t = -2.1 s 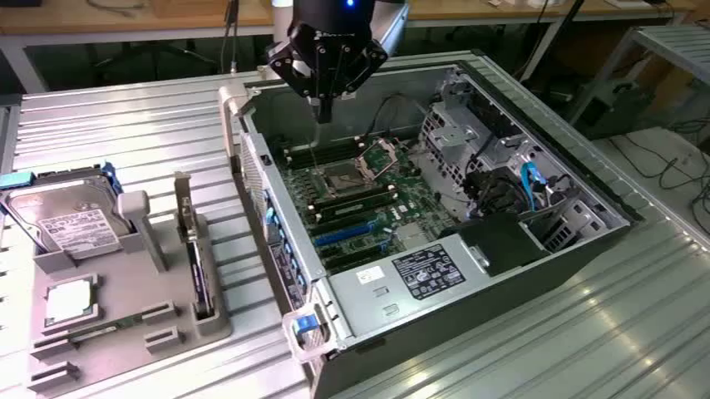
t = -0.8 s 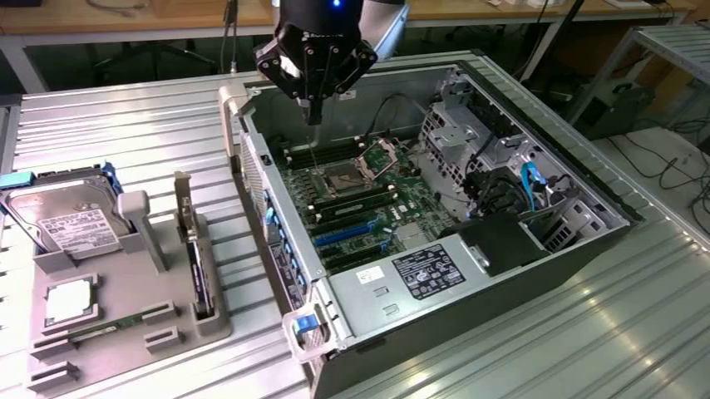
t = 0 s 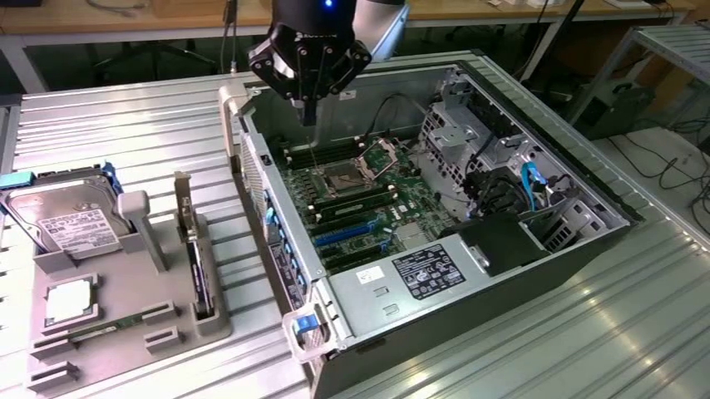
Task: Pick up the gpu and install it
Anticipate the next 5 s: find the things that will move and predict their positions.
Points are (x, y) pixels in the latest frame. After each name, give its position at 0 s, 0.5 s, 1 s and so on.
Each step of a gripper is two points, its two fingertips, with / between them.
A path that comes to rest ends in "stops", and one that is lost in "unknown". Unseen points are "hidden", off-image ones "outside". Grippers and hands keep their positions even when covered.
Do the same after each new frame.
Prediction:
gripper: (309, 122)/(309, 122) (305, 122)/(305, 122) (303, 123)/(302, 123) (301, 123)/(300, 123) (299, 123)/(298, 123) (297, 124)/(296, 124) (295, 124)/(294, 124) (293, 124)/(293, 124) (291, 125)/(291, 125) stops

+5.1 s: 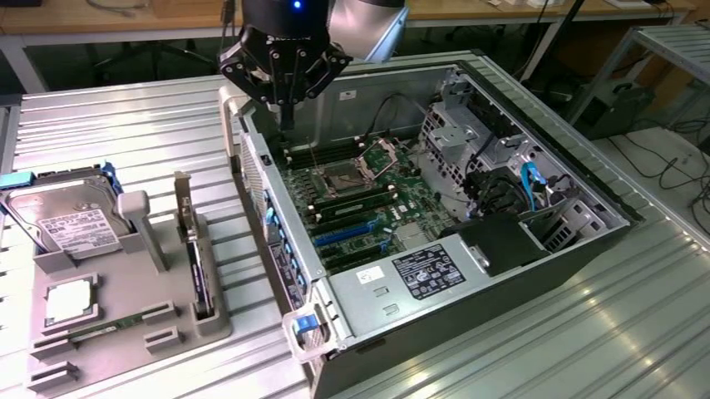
gripper: (287, 126)/(286, 126) (285, 126)/(284, 127) (283, 127)/(283, 127) (282, 127)/(281, 127) (279, 128)/(279, 128) (262, 133)/(262, 133) (260, 134)/(260, 134) (258, 134)/(258, 134) stops

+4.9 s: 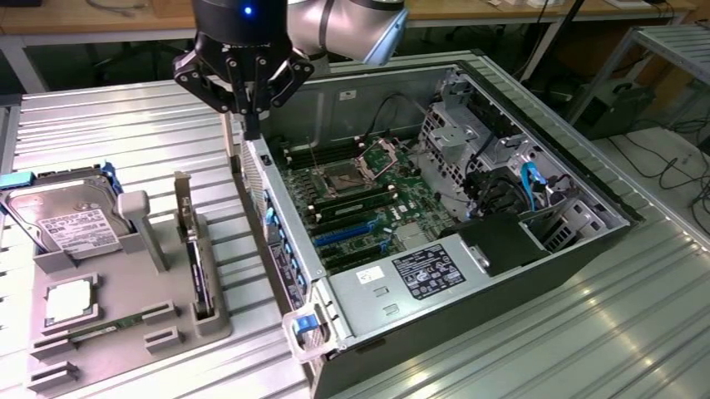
gripper: (253, 136)/(253, 136) (251, 136)/(251, 136) (249, 139)/(249, 139) (249, 144)/(248, 144) (249, 148)/(248, 148) (250, 154)/(249, 155) (251, 161)/(250, 161) (252, 168)/(252, 168) (251, 174)/(251, 174) (250, 179)/(249, 179) (249, 183)/(248, 183)

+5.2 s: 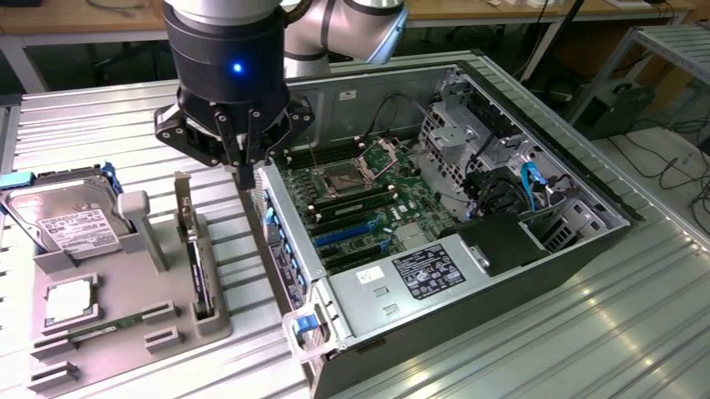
gripper: (248, 184)/(248, 184) (248, 188)/(247, 188) (247, 193)/(247, 193) (235, 192)/(235, 192) (212, 193)/(211, 193) (194, 193)/(194, 193) (184, 191)/(183, 191) (182, 190)/(182, 190) (182, 190)/(182, 190) (182, 190)/(182, 190) (190, 189)/(174, 192)

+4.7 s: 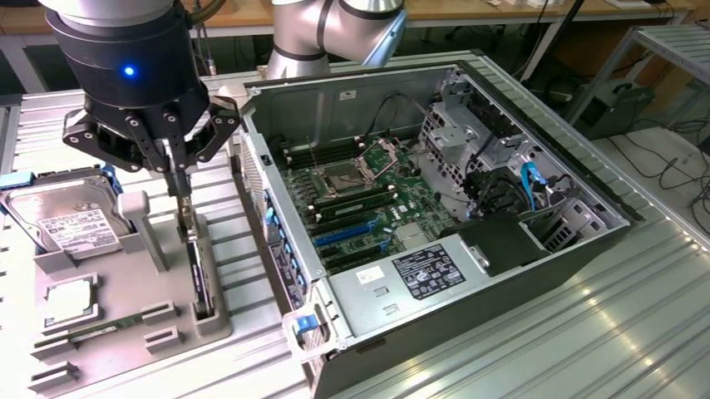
gripper: (183, 190)/(181, 190) (200, 187)/(164, 193) (209, 184)/(154, 194) (211, 188)/(151, 200) (211, 191)/(151, 203) stops

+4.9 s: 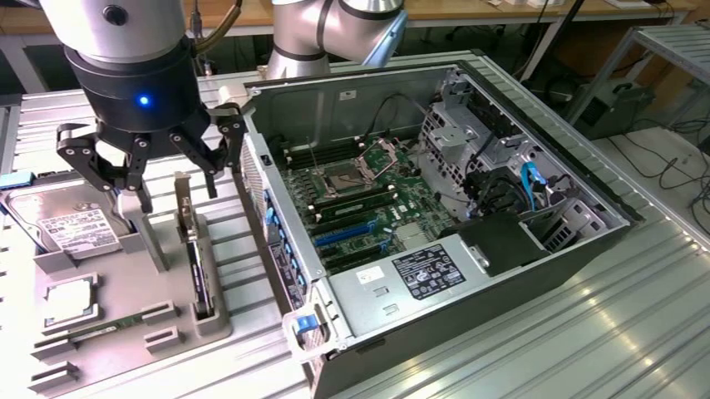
gripper: (210, 194)/(152, 206) (210, 194)/(152, 207) (210, 195)/(153, 208) (211, 196)/(153, 209) (211, 197)/(154, 210) (211, 197)/(154, 211) (211, 198)/(155, 212) (211, 201)/(155, 215) (211, 205)/(156, 219) (212, 210)/(157, 224) (213, 213)/(158, 228)

